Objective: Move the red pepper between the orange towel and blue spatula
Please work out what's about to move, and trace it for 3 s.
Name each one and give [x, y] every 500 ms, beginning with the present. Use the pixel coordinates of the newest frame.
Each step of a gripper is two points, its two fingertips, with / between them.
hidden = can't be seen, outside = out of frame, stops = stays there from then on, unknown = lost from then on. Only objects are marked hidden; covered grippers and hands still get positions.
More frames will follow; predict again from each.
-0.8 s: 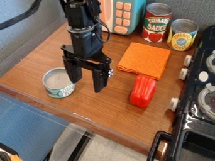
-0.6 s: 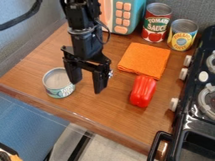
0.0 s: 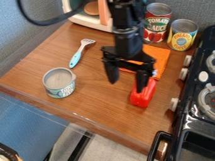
red bell pepper: [143, 91] [143, 91] [145, 92] [139, 86] [130, 77] [116, 63] [102, 49]
black robot gripper: [114, 82]/[140, 92] [126, 89]/[153, 101] [129, 95]/[155, 108] [125, 89]/[148, 101] [117, 80]/[137, 90] [104, 67]/[122, 75] [91, 54]/[107, 60]

